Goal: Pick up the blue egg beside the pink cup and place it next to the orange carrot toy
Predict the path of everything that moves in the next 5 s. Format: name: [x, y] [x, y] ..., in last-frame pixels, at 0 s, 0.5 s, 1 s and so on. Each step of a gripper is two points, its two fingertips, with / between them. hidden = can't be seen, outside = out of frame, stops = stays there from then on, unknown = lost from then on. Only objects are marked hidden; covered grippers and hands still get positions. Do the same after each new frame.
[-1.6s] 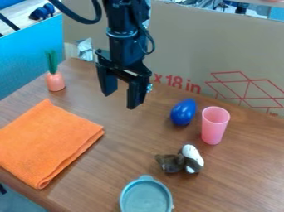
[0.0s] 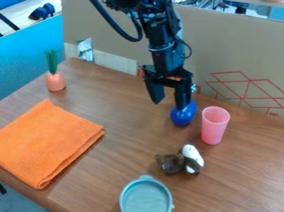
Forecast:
blue egg: [183, 112] [183, 112] [181, 113] [177, 109] [159, 96] [138, 85] [110, 84] [93, 86] [87, 87] [83, 88] [83, 88]
black robot gripper: [158, 102]/[182, 108] [163, 107]/[187, 113] [163, 116]/[189, 124] [163, 114]/[185, 121] [145, 101]/[168, 107] [124, 91]/[147, 96] [96, 91]/[119, 93] [80, 93]/[103, 94] [73, 95]/[98, 95] [68, 95]/[95, 95] [67, 92]/[93, 94]

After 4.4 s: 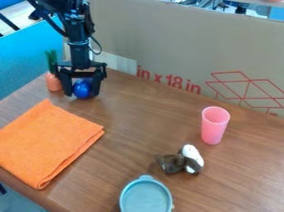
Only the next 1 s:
black robot gripper: [69, 95]/[95, 95] [67, 93]/[93, 94] [87, 80]/[114, 86]

